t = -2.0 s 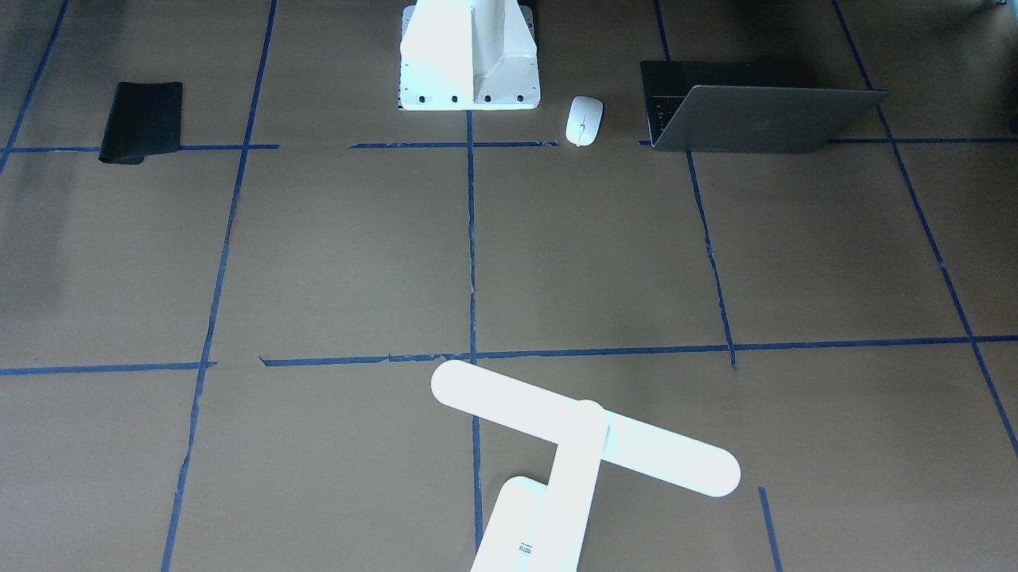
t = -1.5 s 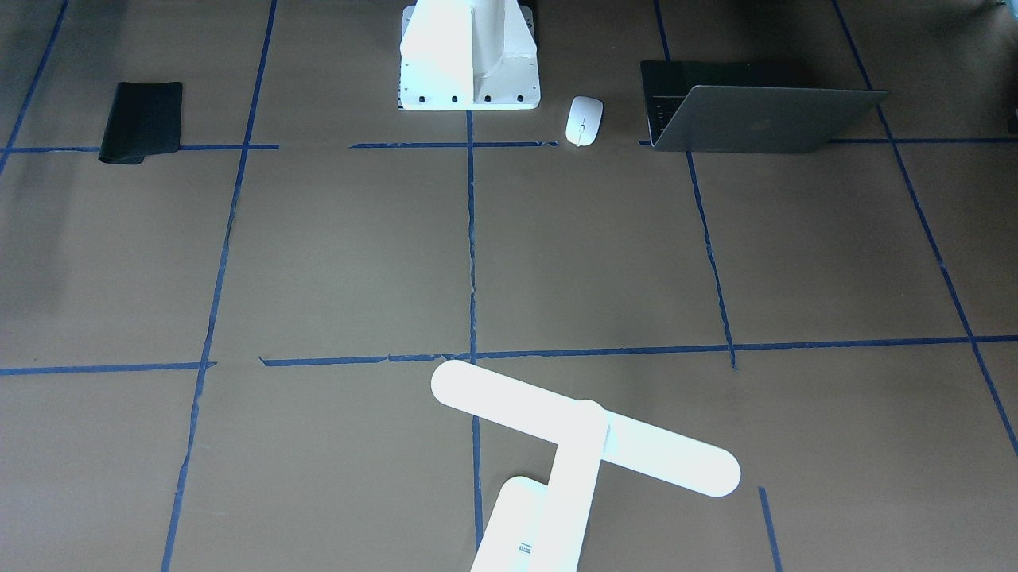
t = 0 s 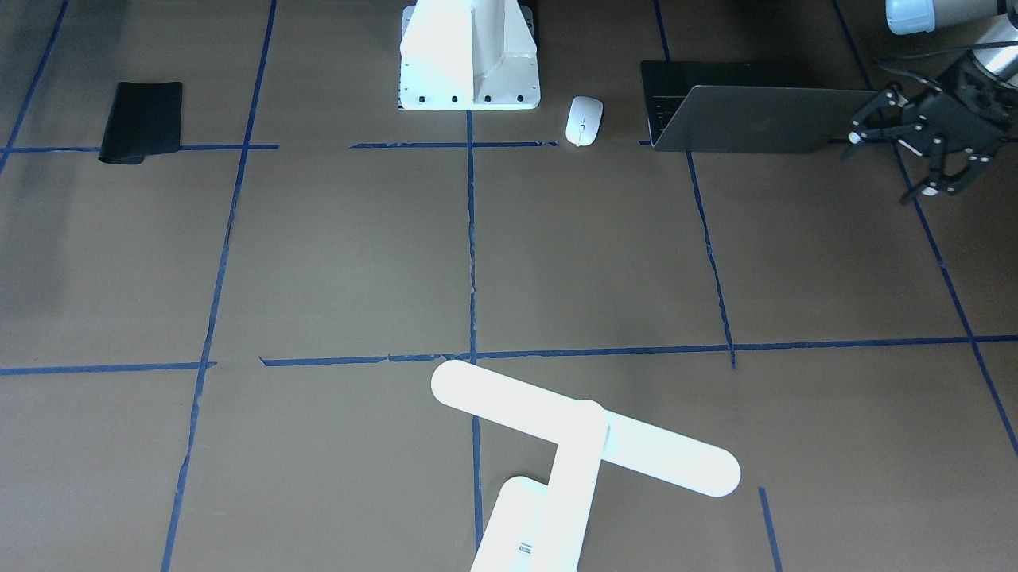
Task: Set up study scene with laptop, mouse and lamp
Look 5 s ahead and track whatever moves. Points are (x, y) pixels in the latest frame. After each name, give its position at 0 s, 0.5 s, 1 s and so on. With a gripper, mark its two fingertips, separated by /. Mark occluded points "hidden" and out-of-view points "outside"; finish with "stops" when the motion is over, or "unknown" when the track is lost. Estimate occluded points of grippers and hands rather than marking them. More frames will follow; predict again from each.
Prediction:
grey laptop: (751, 110) (751, 110) (751, 110) (747, 112) (736, 118) (721, 152) (704, 204) (671, 248) (637, 291) (602, 335) (598, 340)
robot's left gripper: (908, 202)/(851, 164) (823, 145)/(786, 95) (811, 122)/(791, 71) (795, 119)/(785, 85) (771, 113)/(770, 110) (748, 127)/(747, 124) (730, 197)/(729, 194) (675, 296)/(674, 292) (633, 365)/(632, 361) (633, 387)/(632, 383) (645, 407)/(638, 381)

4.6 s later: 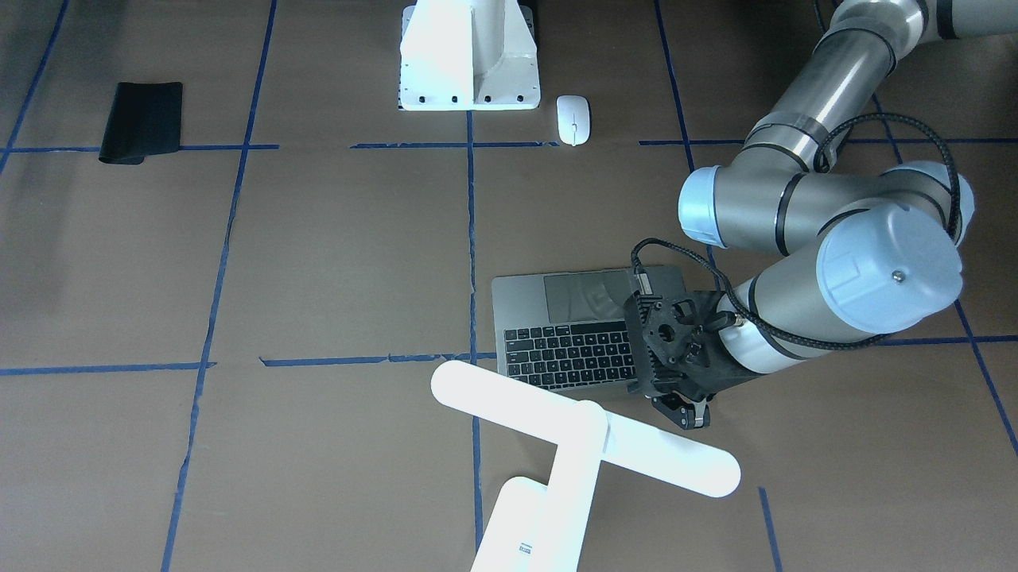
robot's left gripper: (634, 389)/(633, 384) (648, 411)/(640, 380) (725, 430)/(700, 364) (865, 391)/(820, 328) (1016, 336)/(951, 297) outside/(984, 233) outside/(981, 216) stops
robot's right gripper: outside outside outside outside outside outside (70, 138)/(19, 139) (99, 137)/(52, 140) (102, 139)/(57, 143) (111, 139)/(71, 143) (112, 142)/(91, 145)

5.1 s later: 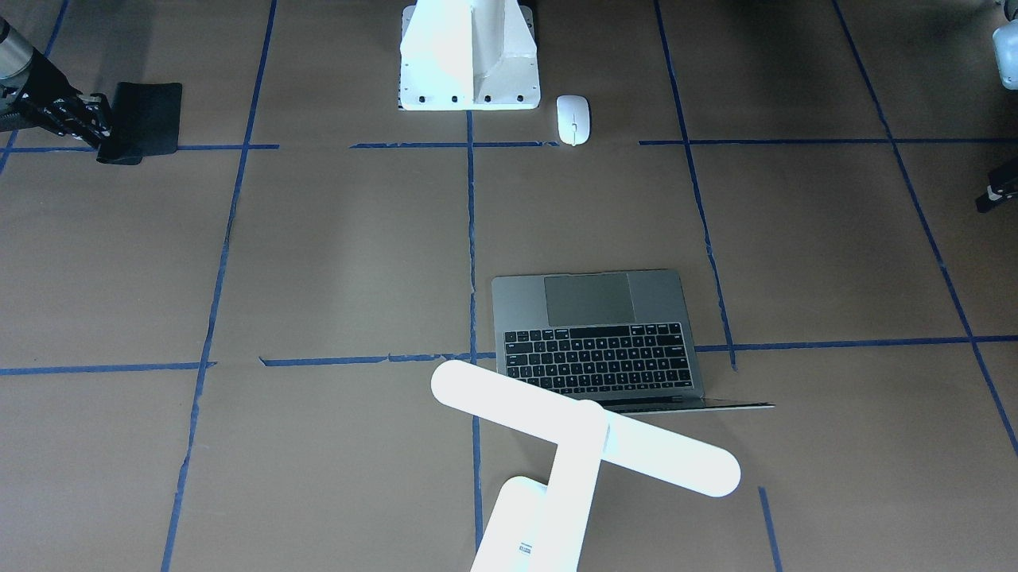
black mouse pad: (142, 122) (175, 140) (207, 159) (258, 201) (318, 258) (364, 282) (410, 304) (455, 327) (444, 341) (430, 351) (427, 353)
robot's right gripper: (111, 142)/(95, 144) (119, 139)/(118, 139) (167, 157)/(166, 157) (227, 220)/(226, 220) (299, 270)/(298, 270) (376, 350)/(375, 350) (436, 355)/(435, 355) (450, 355)/(449, 355) (421, 365)/(420, 365) (388, 367)/(386, 367) (378, 370)/(344, 370)

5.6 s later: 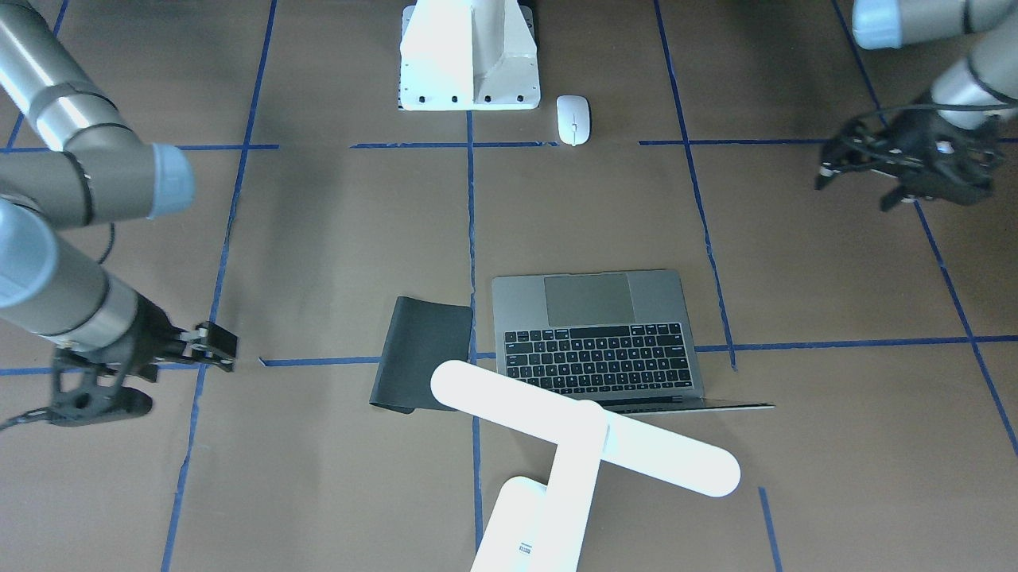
white mouse: (573, 119) (573, 119) (573, 119) (573, 119) (573, 119) (574, 124) (576, 131) (519, 191) (457, 255) (409, 309) (408, 328)
robot's left gripper: (877, 206)/(817, 187) (735, 163)/(679, 153) (644, 127)/(594, 121) (599, 107)/(553, 101) (589, 112)/(546, 107) (585, 118)/(554, 115) (587, 127)/(556, 125) (548, 158)/(514, 154) (475, 224)/(439, 221) (423, 308)/(384, 306) (426, 332)/(380, 329)
robot's right gripper: (229, 362)/(161, 372) (42, 276)/outside outside stops

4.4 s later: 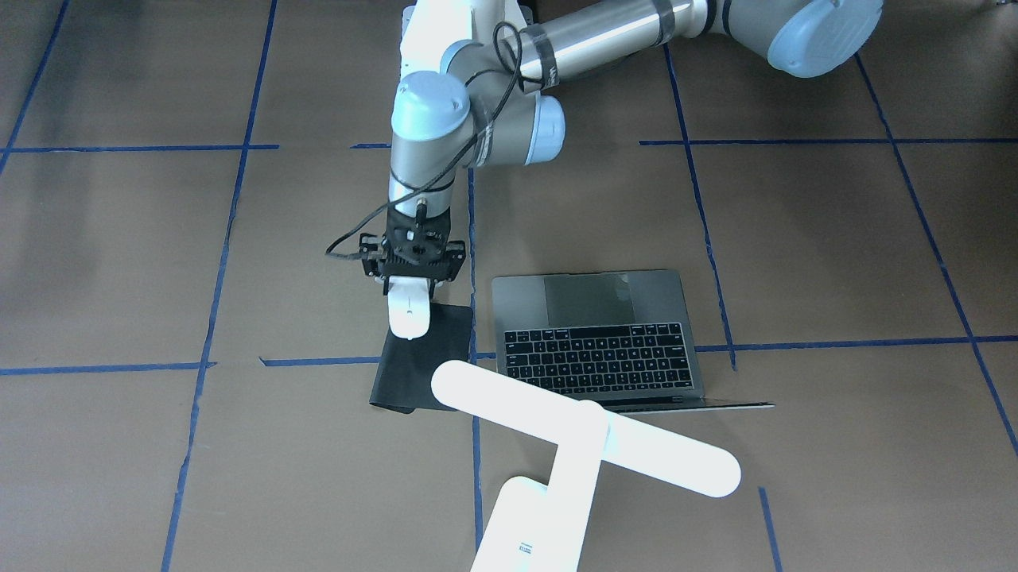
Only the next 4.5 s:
white mouse: (409, 305) (408, 324) (407, 343) stops
robot's left gripper: (428, 293)/(389, 290) (423, 331)/(381, 328) (436, 330)/(376, 325) (486, 293)/(427, 289) (643, 238)/(585, 225) (884, 227)/(819, 209) outside/(993, 187) outside/(1014, 172) stops

